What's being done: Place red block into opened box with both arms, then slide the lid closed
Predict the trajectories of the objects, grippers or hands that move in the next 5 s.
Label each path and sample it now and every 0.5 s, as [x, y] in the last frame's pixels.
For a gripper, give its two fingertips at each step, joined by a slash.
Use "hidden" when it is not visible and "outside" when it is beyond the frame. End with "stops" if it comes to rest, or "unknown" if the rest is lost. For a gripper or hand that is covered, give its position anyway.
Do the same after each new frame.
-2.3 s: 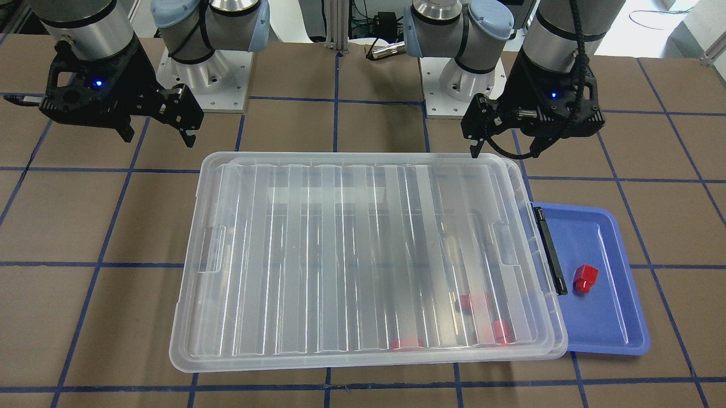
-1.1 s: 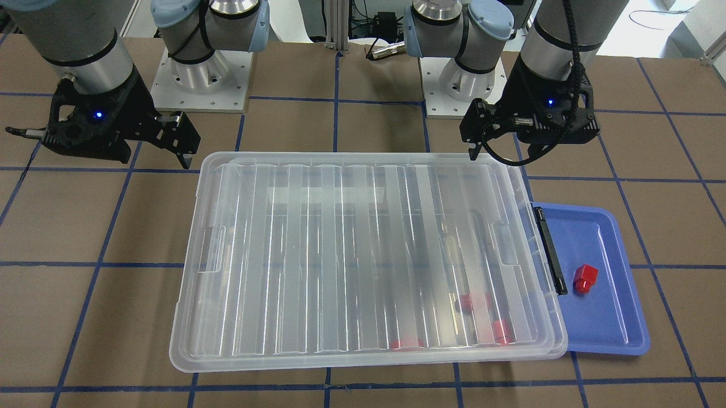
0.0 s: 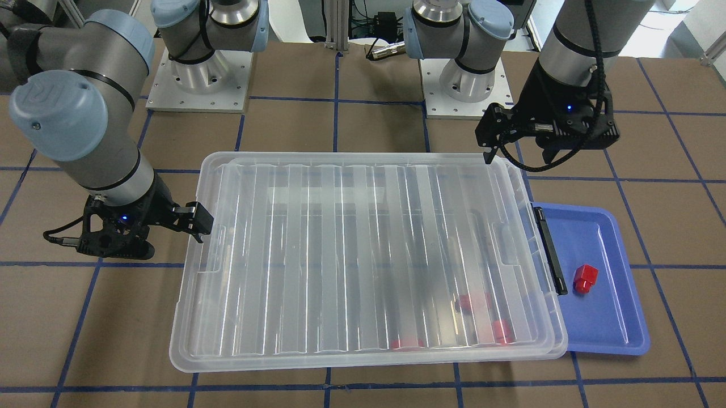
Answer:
clear plastic lid: [365, 257] [361, 257] [356, 257] [352, 257] [333, 258] [313, 258] [286, 258] [261, 257] [251, 256] stops
red block: [585, 279] [585, 279] [585, 279] [585, 279] [585, 279] [585, 279] [585, 279] [586, 280] [596, 277] [597, 256] [582, 242]
robot's left gripper: [542, 160]/[488, 160] [599, 178]/[548, 174] [634, 214]/[587, 201] [634, 242]/[590, 229] [618, 254]/[577, 241] [610, 268]/[571, 256] [601, 282]/[564, 270] [590, 282]/[568, 275] [598, 277]/[583, 273] [609, 257]/[592, 251] [587, 239]/[569, 234]
robot's right gripper: [200, 237]/[149, 233] [202, 240]/[152, 236] [201, 246]/[151, 243] [192, 247]/[141, 245] [177, 249]/[125, 245] [152, 250]/[100, 246] [122, 249]/[68, 246] [103, 247]/[49, 245] [93, 246]/[38, 246] [88, 243]/[32, 243] [85, 217]/[27, 215]

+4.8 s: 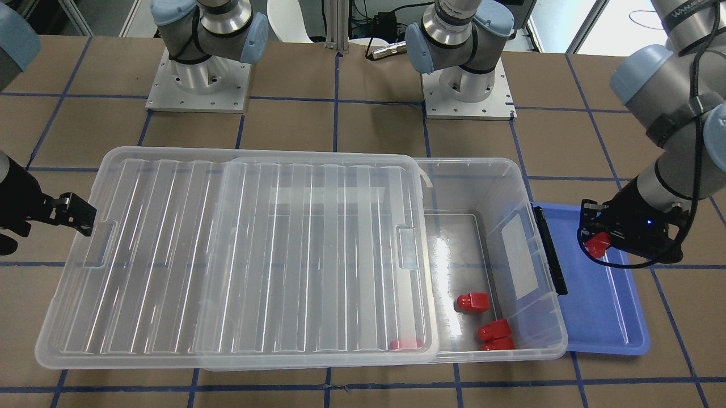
red block: [598, 243] [553, 240] [509, 237] [482, 237] [470, 240] [462, 241] [458, 241] stops
robot's left gripper: [603, 245]/[585, 239] [546, 231]/[527, 226] [499, 232]/[482, 228] [475, 239]/[459, 236] [470, 241]/[455, 239] [467, 240]/[453, 239] [464, 241]/[449, 239] [473, 241]/[444, 239] [486, 233]/[446, 230] [507, 201]/[461, 198] [522, 168]/[471, 166]
robot's right gripper: [88, 232]/[30, 231] [95, 200]/[38, 196] [102, 193]/[46, 187] [101, 190]/[44, 183] [108, 176]/[53, 170] [109, 172]/[53, 166] [107, 209]/[52, 204] [97, 206]/[39, 201] [94, 206]/[35, 200] [85, 195]/[24, 187] [93, 159]/[33, 151]

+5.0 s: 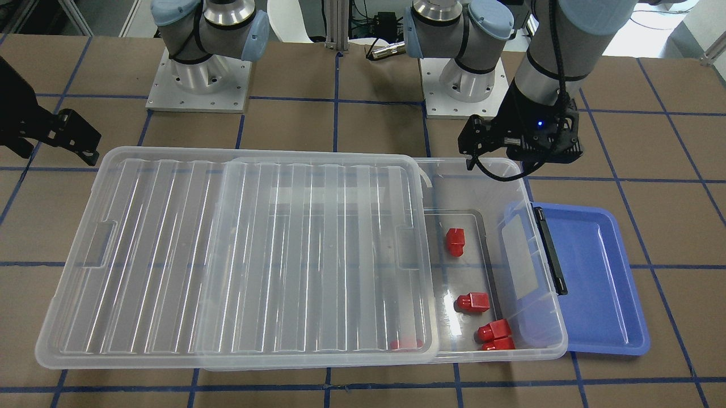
clear plastic lid: [246, 255] [246, 255] [246, 255] [246, 255] [246, 255] [261, 256] [285, 257] [309, 258] [328, 258] [347, 258] [364, 257]
robot's right gripper: [93, 161]/[32, 153] [83, 165]/[24, 159] [47, 196]/outside [50, 221]/outside [62, 234]/[8, 230] [82, 239]/[28, 238] [108, 244]/[55, 241] [135, 246]/[82, 242] [155, 247]/[103, 241] [174, 246]/[123, 239] [185, 245]/[134, 238]

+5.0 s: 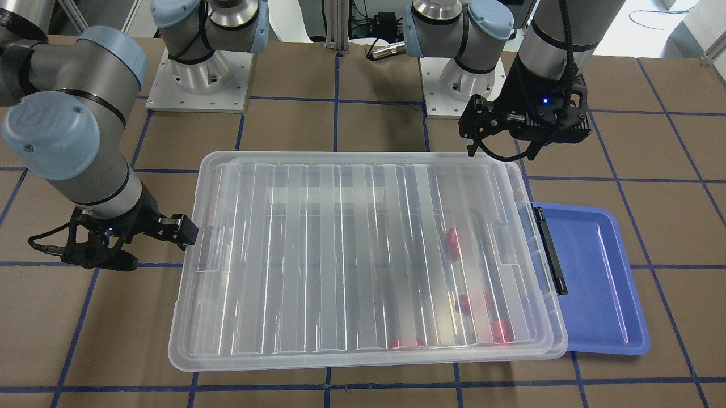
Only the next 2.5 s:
robot's right gripper: [184, 245]/[133, 238] [189, 244]/[138, 238] [181, 229]/[127, 222] [193, 167]/[136, 162] [198, 150]/[142, 146] [195, 139]/[138, 134]

